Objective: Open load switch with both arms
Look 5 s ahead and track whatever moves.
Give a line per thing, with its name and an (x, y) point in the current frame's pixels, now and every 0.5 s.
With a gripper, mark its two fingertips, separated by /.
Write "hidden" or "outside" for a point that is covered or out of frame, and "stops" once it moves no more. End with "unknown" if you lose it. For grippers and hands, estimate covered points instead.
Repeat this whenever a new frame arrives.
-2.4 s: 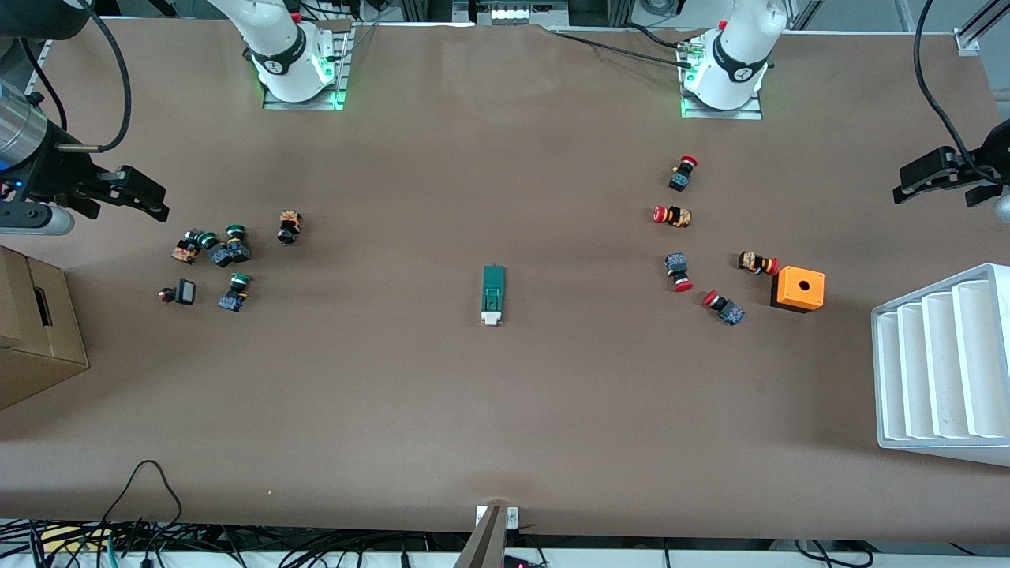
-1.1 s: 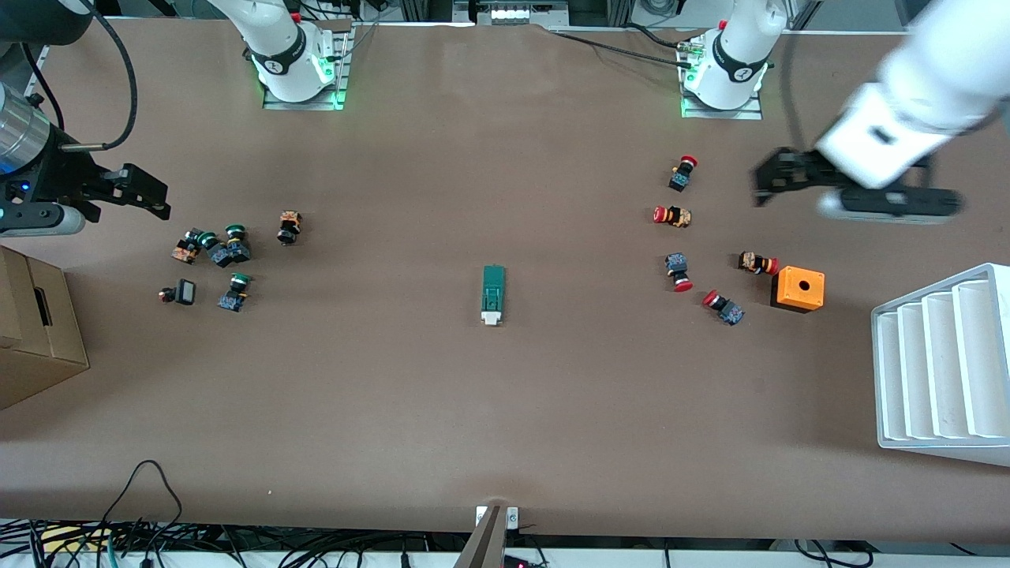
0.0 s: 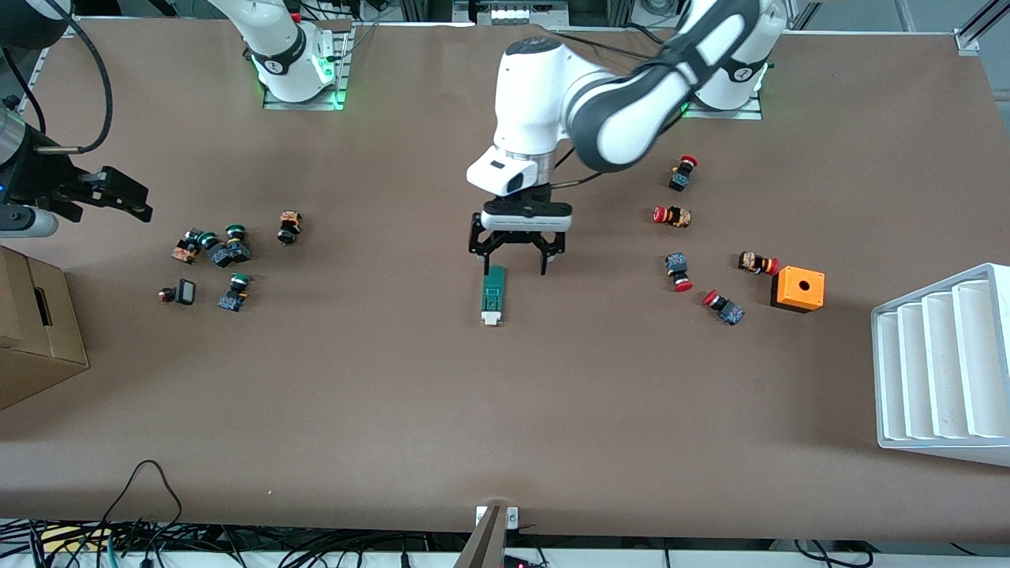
robot's left gripper: (488, 273)/(540, 272) (473, 272)/(519, 275) (477, 275)/(519, 277) (469, 271)/(510, 273) (464, 277)/(504, 279) (470, 284)/(510, 286) (480, 289)/(505, 290) stops
robot's right gripper: (76, 215)/(141, 215) (67, 214)/(132, 216) (85, 230)/(149, 231) (160, 271)/(216, 267) (241, 316)/(285, 329) (382, 327)/(414, 355) (448, 312)/(469, 346) (472, 304)/(487, 340) (475, 305)/(488, 342) (480, 311)/(489, 348) (484, 306)/(490, 343)

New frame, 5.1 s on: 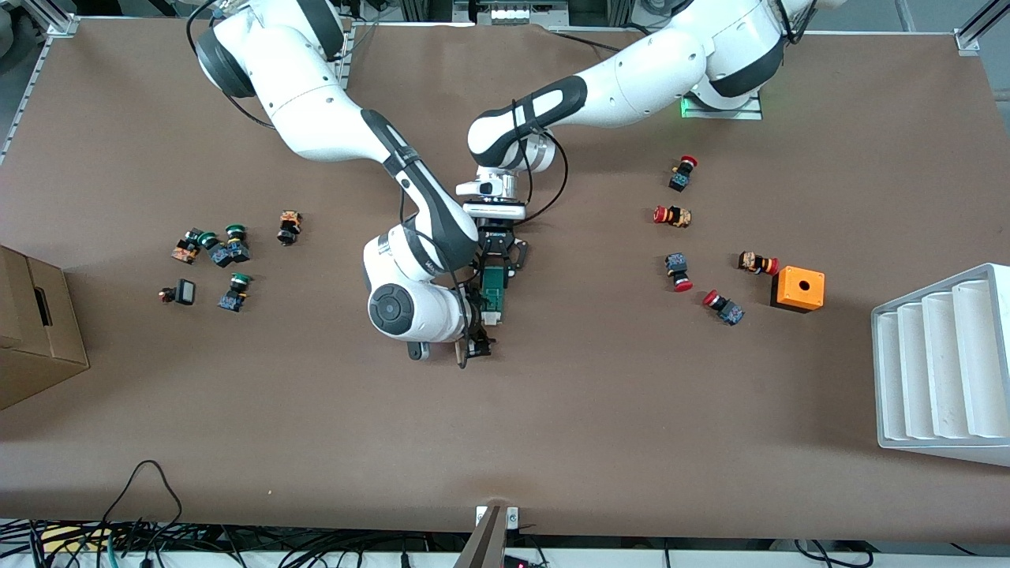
robot's right gripper: (484, 305)/(490, 342) (491, 304)/(495, 327) (494, 311)/(496, 325) (494, 308)/(496, 321) (495, 297)/(498, 309) (492, 298)/(496, 316) (491, 303)/(495, 321) (489, 306)/(493, 324) (491, 308)/(494, 321) (492, 304)/(495, 317) (493, 294)/(496, 306)

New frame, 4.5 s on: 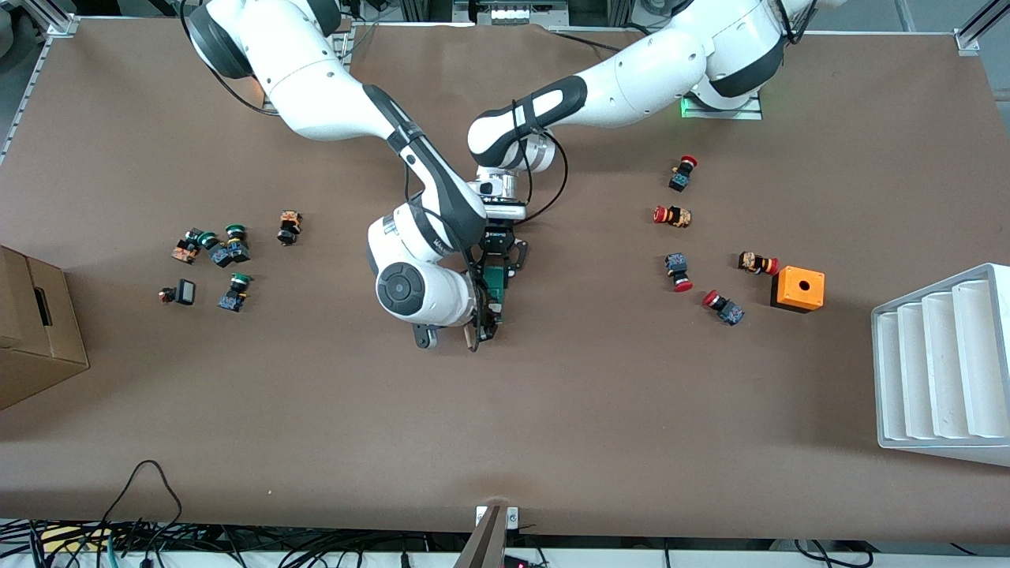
robot's right gripper: (492, 304)/(495, 316) (493, 293)/(496, 306) (491, 284)/(494, 297) (491, 278)/(495, 291) (491, 275)/(495, 288) (493, 272)/(497, 284) stops

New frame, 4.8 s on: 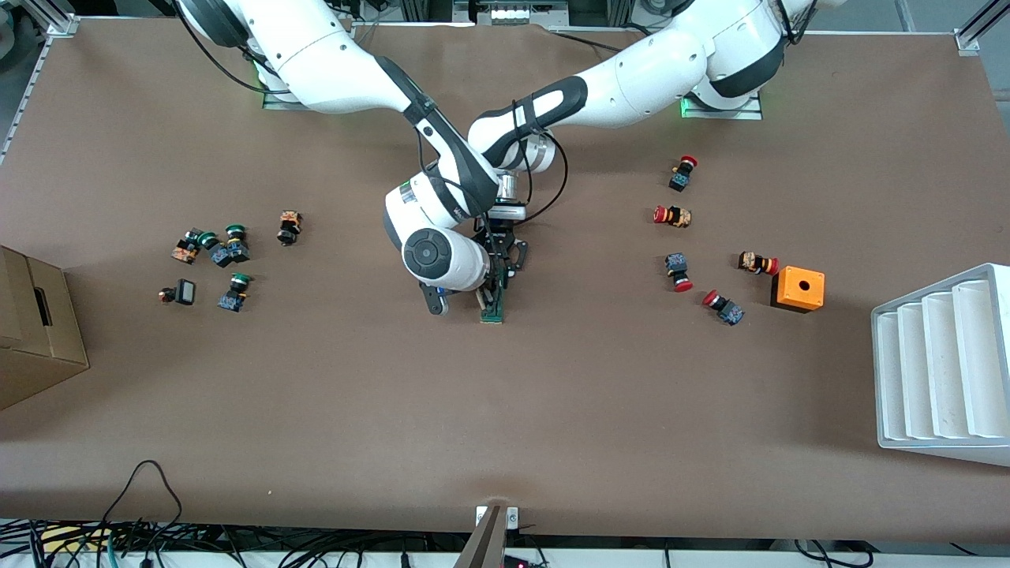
robot's left gripper: (483, 289)/(504, 290) (480, 289)/(504, 290) (460, 291)/(502, 293) (461, 293)/(503, 295) (453, 287)/(496, 290) (444, 270)/(490, 271) (443, 250)/(493, 249) (444, 225)/(500, 224) (494, 217)/(557, 214) (604, 246)/(668, 242) (683, 269)/(745, 262)
robot's right gripper: (491, 273)/(494, 279) (490, 270)/(494, 279) (470, 262)/(482, 299) (440, 268)/(455, 312) (354, 276)/(381, 316) (251, 267)/(289, 295) (156, 233)/(206, 241) (115, 207)/(173, 206) (115, 216)/(174, 215) (99, 218)/(161, 218) (93, 220)/(157, 220)

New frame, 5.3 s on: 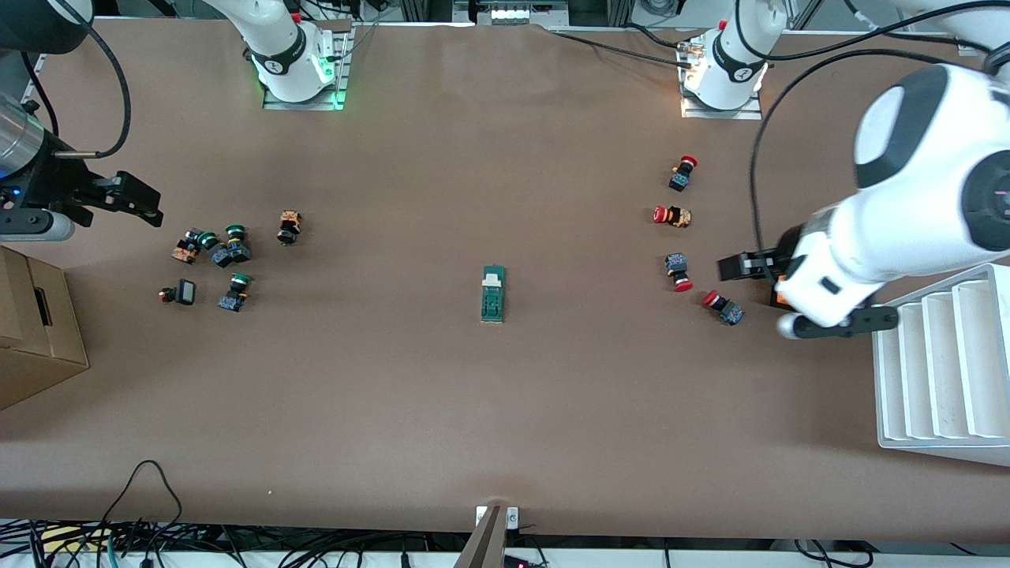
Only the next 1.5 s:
robot's left gripper: (729, 271)/(788, 265) (803, 236)/(864, 234) (849, 191)/(915, 193) (867, 188)/(935, 191)

